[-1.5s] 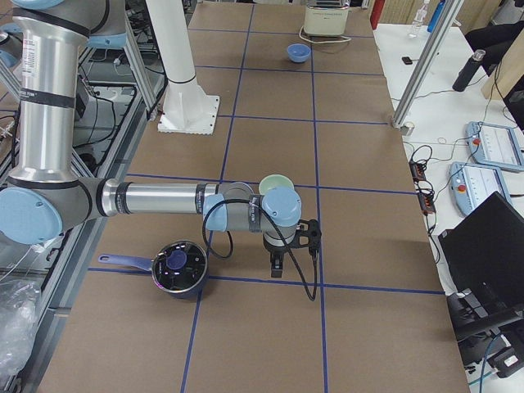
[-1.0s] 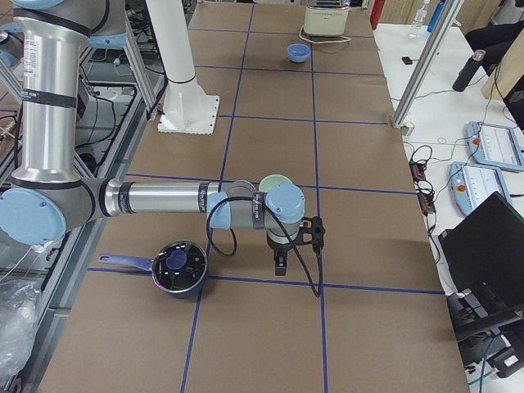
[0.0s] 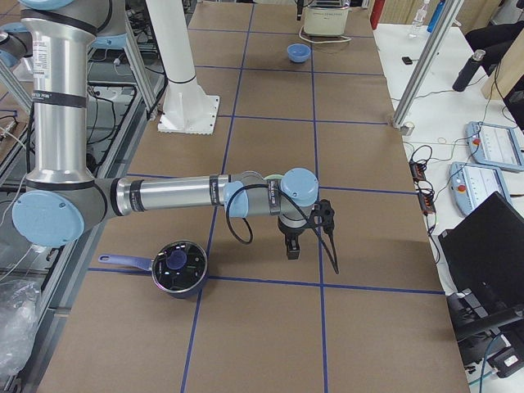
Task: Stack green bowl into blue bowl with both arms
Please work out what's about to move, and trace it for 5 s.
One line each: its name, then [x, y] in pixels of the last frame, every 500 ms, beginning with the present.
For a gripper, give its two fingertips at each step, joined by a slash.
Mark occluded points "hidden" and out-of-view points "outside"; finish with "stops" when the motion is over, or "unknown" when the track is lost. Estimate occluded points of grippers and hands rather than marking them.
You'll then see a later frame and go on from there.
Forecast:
robot's left gripper: [298, 12]/[297, 19] [302, 24]/[301, 31] [303, 31]/[302, 38] [301, 39]/[300, 45] [300, 41]/[300, 46] [300, 44]/[300, 46] [299, 45]/[298, 48] [298, 47]/[298, 47] [298, 47]/[298, 47] [303, 47]/[303, 47] [302, 55]/[302, 56]
robot's right gripper: [287, 226]/[290, 253] [298, 207]/[304, 232] [291, 200]/[299, 223] [288, 196]/[296, 219] [287, 196]/[295, 218] [286, 196]/[294, 218] [286, 196]/[294, 217] [285, 196]/[293, 217] [286, 196]/[293, 214] [286, 195]/[292, 213] [284, 194]/[290, 211]

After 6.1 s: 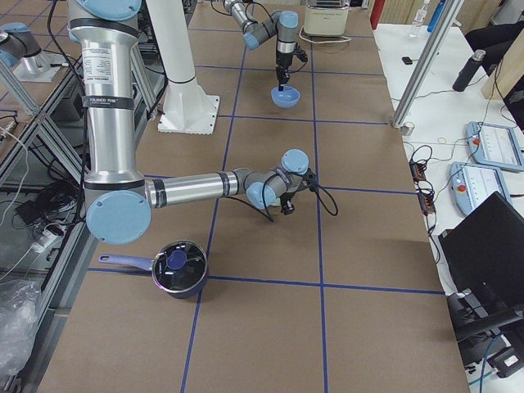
blue bowl: [285, 97] [285, 102] [285, 106] [285, 110] stops
robot's left gripper: [280, 90]/[280, 90] [279, 96]/[279, 97] [280, 101]/[280, 101] [279, 102]/[279, 102] [279, 103]/[279, 104] [278, 100]/[281, 104] [284, 87]/[288, 91] [289, 81]/[293, 84] [290, 79]/[295, 82] stops

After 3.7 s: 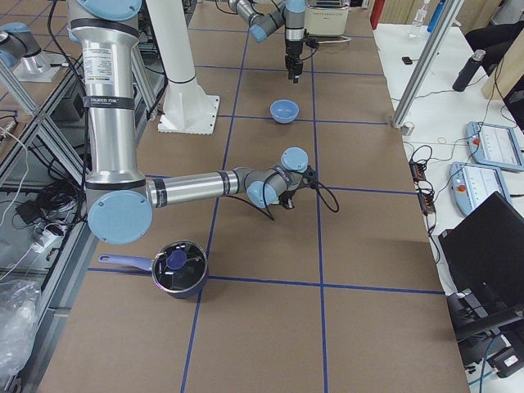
green bowl: [277, 189] [278, 189] [279, 188] [280, 188] [289, 168] [299, 148] [301, 127] [296, 108] [290, 99] [286, 101] [286, 104]
robot's left gripper: [290, 79]/[294, 83] [289, 78]/[294, 81] [289, 77]/[294, 80] [290, 76]/[295, 79] [294, 68]/[298, 71] [301, 50]/[303, 53] [306, 39]/[306, 43] [310, 30]/[308, 35] stops
robot's right gripper: [280, 200]/[281, 203] [281, 202]/[281, 203] [281, 203]/[281, 204] [284, 200]/[284, 201] [291, 191]/[291, 192] [304, 166]/[304, 167] [306, 133]/[306, 134] [298, 113]/[298, 114] [289, 106]/[290, 107] [287, 110]/[287, 110] [287, 112]/[287, 113]

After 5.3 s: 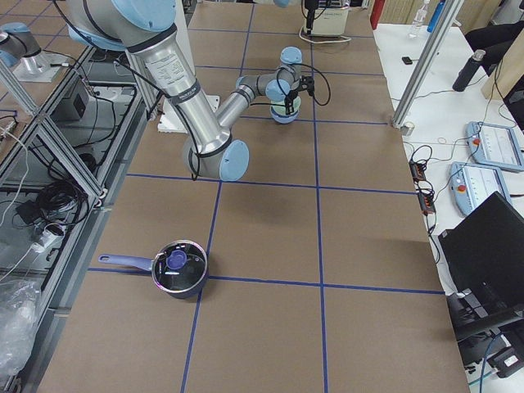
robot's left gripper: [309, 29]/[308, 33] [309, 29]/[308, 34] [309, 29]/[308, 34] [309, 29]/[308, 34] [309, 29]/[308, 34] [309, 29]/[308, 34] [309, 29]/[307, 34] [309, 29]/[307, 35] [310, 29]/[308, 35] [312, 24]/[310, 31] [315, 13]/[313, 21]
robot's right gripper: [287, 113]/[288, 113] [287, 113]/[287, 114] [288, 113]/[288, 114] [288, 113]/[288, 114] [287, 113]/[288, 115] [286, 110]/[289, 119] [285, 106]/[290, 121] [286, 104]/[291, 119] [290, 100]/[297, 116] [304, 119]/[309, 137] [307, 144]/[312, 161]

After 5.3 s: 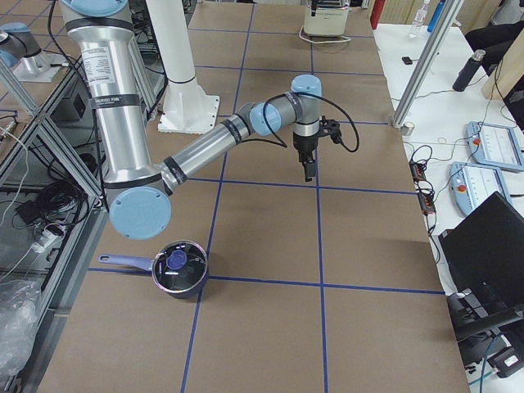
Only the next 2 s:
robot's left gripper: [314, 7]/[312, 15] outside/[307, 2] outside stops
robot's right gripper: [302, 162]/[308, 180] [295, 187]/[299, 207] [281, 212]/[282, 236] [273, 234]/[271, 261] [272, 236]/[270, 263]

